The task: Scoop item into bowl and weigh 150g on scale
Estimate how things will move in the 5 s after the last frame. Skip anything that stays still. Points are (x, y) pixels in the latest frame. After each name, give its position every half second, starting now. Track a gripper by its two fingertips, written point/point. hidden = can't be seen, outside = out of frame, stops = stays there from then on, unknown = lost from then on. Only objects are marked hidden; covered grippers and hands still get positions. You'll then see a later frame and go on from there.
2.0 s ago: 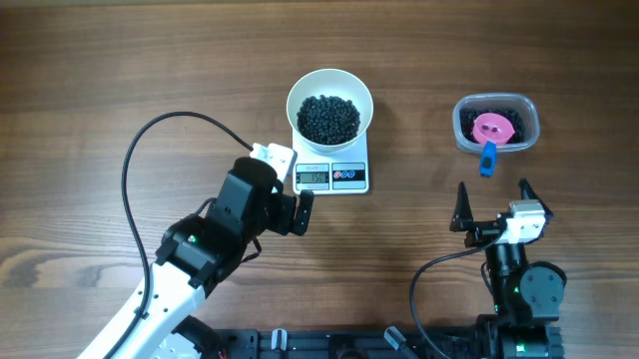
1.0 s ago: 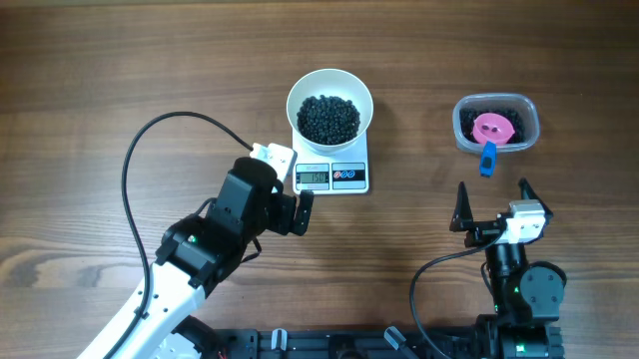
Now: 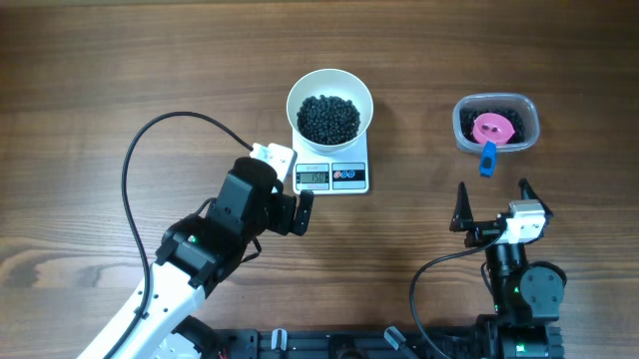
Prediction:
robot's left gripper: (263, 177)/(311, 195) (263, 177)/(311, 195) (260, 175)/(309, 194) (180, 178)/(237, 180) (172, 195)/(227, 197) (159, 196)/(213, 193) (157, 190)/(209, 185) (159, 193)/(210, 188) (157, 193)/(210, 188) stops

